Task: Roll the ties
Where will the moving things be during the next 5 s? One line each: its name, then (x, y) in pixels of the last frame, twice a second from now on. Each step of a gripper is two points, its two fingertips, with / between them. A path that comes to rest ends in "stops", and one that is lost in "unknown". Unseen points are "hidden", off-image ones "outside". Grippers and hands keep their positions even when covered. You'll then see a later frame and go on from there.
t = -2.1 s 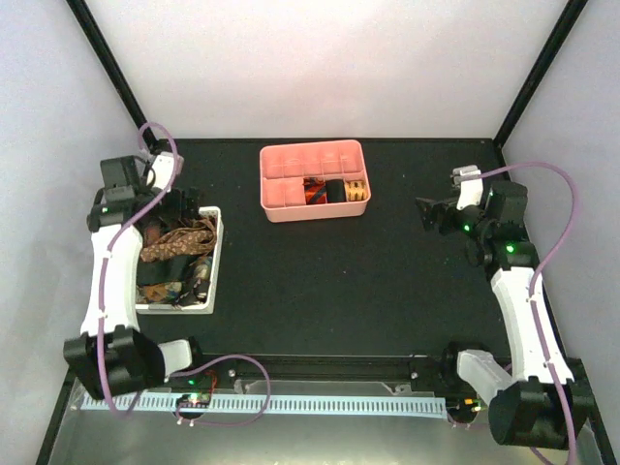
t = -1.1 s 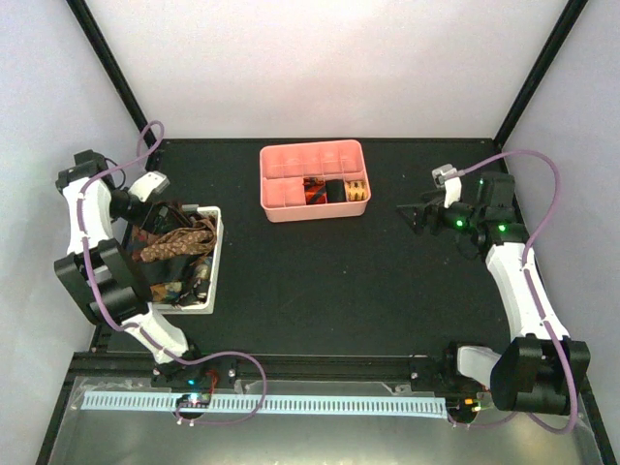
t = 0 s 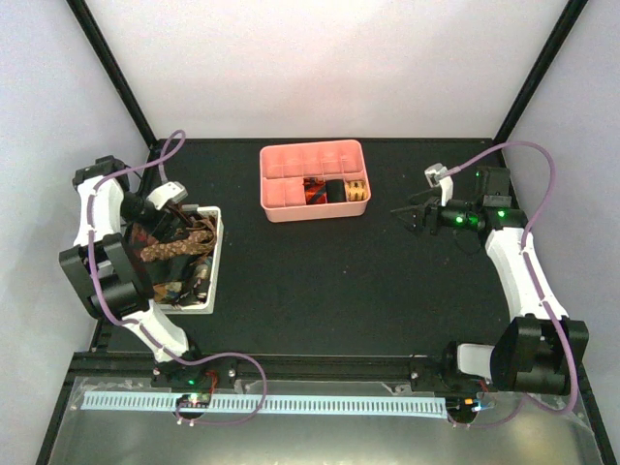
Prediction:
brown floral tie: (182, 242) (183, 242) (177, 213) (181, 173) (238, 189) (308, 252) (325, 304) (326, 304) (327, 305) (323, 281) (317, 239)
left gripper: (176, 241)/(188, 232) (181, 243)/(189, 236) (171, 202)/(174, 198) (171, 145)/(172, 140) (229, 154)/(231, 148) (297, 218)/(301, 211) (289, 277)/(298, 268) (284, 300)/(290, 292) (296, 311)/(298, 305) (293, 265)/(296, 261) (300, 213)/(301, 208)
right gripper: (389, 210)/(392, 214) (389, 211)/(392, 214) (389, 211)/(392, 214) (389, 211)/(392, 214) (389, 211)/(392, 214) (391, 210)/(394, 215) (393, 213)/(396, 218) (377, 232)/(380, 237) (375, 234)/(379, 239) (377, 224)/(376, 233) (370, 207)/(363, 227)

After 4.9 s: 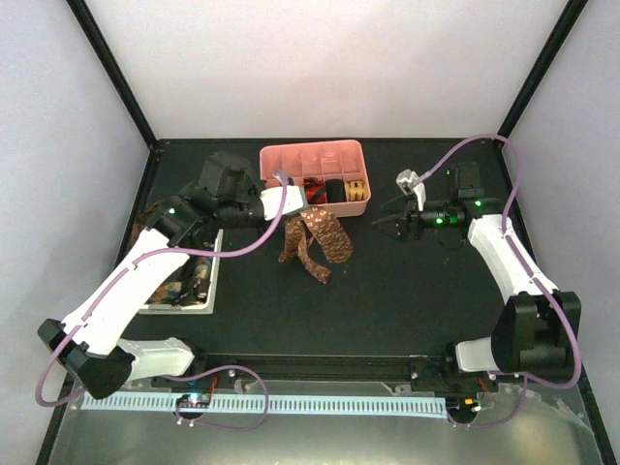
brown floral tie: (316, 238) (319, 241) (318, 237) (336, 244) (395, 254) (394, 254) (379, 239) (376, 258) (375, 269) (373, 269) (367, 271)
left gripper: (299, 214)/(301, 210) (300, 208)/(300, 203) (300, 205)/(300, 201) (303, 244)/(304, 237) (306, 276)/(310, 269) (297, 239)/(301, 233) (275, 221)/(284, 214) (290, 243)/(301, 236) (316, 248)/(325, 243) (323, 245)/(330, 240) (299, 260)/(304, 255)
right gripper: (381, 206)/(371, 224) (340, 207)/(341, 235) (326, 230)/(321, 240) (367, 220)/(368, 227) (407, 230)/(408, 236) (401, 233)/(403, 238) (414, 232)/(414, 239) (413, 252)/(415, 260) (412, 266)/(414, 273) (415, 269)/(417, 277) (431, 268)/(432, 276)

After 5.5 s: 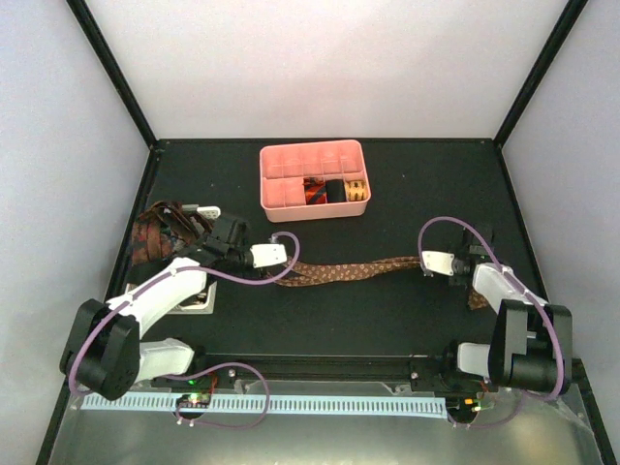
brown floral tie: (360, 272) (362, 283) (359, 283) (353, 286) (360, 270) (378, 229) (381, 256) (369, 261) (398, 260) (397, 261) (395, 266)
left gripper: (274, 276)/(276, 270) (290, 305)/(293, 299) (282, 303)/(287, 297) (269, 303)/(277, 297) (274, 286)/(279, 282) (290, 230)/(290, 225) (273, 270)/(273, 266) (276, 275)/(276, 269) (276, 275)/(277, 269) (272, 280)/(275, 274) (270, 283)/(273, 276)
right gripper: (449, 267)/(449, 274) (448, 272)/(448, 279) (450, 270)/(450, 276) (450, 268)/(450, 275) (450, 258)/(450, 265) (448, 233)/(448, 240) (456, 245)/(455, 252) (454, 242)/(453, 249) (456, 248)/(458, 254) (447, 251)/(452, 260) (454, 250)/(459, 260)

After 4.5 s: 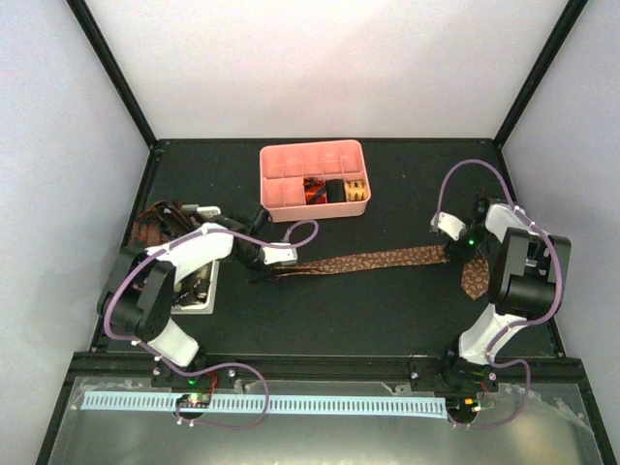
brown floral tie: (397, 261) (394, 267) (390, 276) (389, 277) (389, 277) (389, 277) (390, 277) (391, 277) (395, 274) stops
left gripper: (272, 280)/(275, 274) (270, 283)/(273, 277) (268, 286)/(270, 279) (267, 290)/(272, 283) (266, 292)/(272, 285) (266, 292)/(272, 285) (266, 292)/(272, 285) (266, 293)/(272, 286) (266, 294)/(273, 287) (269, 294)/(275, 287) (277, 295)/(282, 287)
right gripper: (447, 251)/(451, 261) (455, 250)/(460, 260) (471, 244)/(476, 252) (471, 252)/(475, 258) (471, 251)/(475, 257) (466, 264)/(472, 271) (467, 275)/(473, 282) (476, 272)/(481, 278) (485, 243)/(489, 248) (498, 251)/(503, 257) (484, 259)/(493, 272)

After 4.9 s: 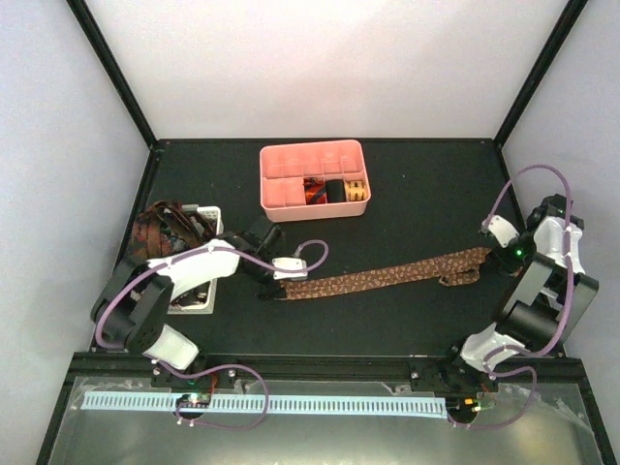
left gripper: (281, 297)/(285, 290) (270, 290)/(275, 282) (265, 288)/(270, 279) (263, 288)/(267, 278) (262, 288)/(267, 278) (262, 288)/(266, 278) (262, 288)/(266, 278) (261, 287)/(266, 277) (261, 286)/(266, 277) (259, 286)/(265, 277) (255, 287)/(264, 278)
right gripper: (490, 255)/(498, 267) (479, 263)/(487, 275) (484, 260)/(489, 268) (488, 253)/(494, 264) (480, 258)/(487, 269) (480, 259)/(488, 268) (484, 255)/(491, 264) (477, 263)/(483, 272) (485, 253)/(490, 260) (485, 255)/(492, 262) (493, 248)/(501, 257)

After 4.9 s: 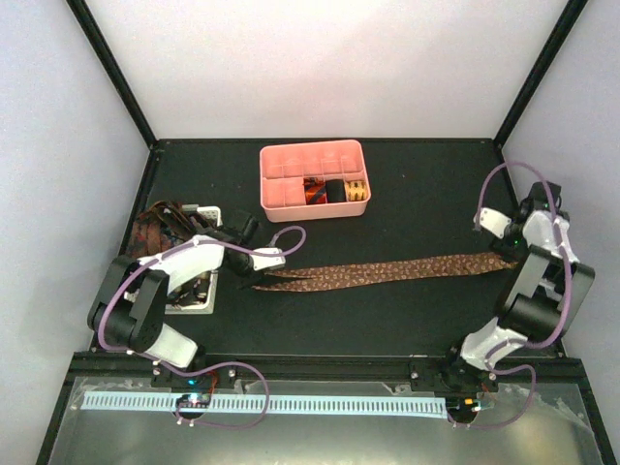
left gripper: (255, 287)/(263, 278) (257, 287)/(268, 280) (254, 282)/(270, 274) (251, 275)/(269, 264) (251, 273)/(270, 263) stops
right gripper: (492, 248)/(501, 257) (495, 251)/(503, 260) (492, 256)/(499, 266) (483, 263)/(494, 273) (487, 264)/(500, 273) (489, 259)/(497, 270) (489, 255)/(495, 268) (497, 245)/(504, 255) (489, 251)/(496, 263) (486, 260)/(492, 272) (484, 265)/(490, 277)

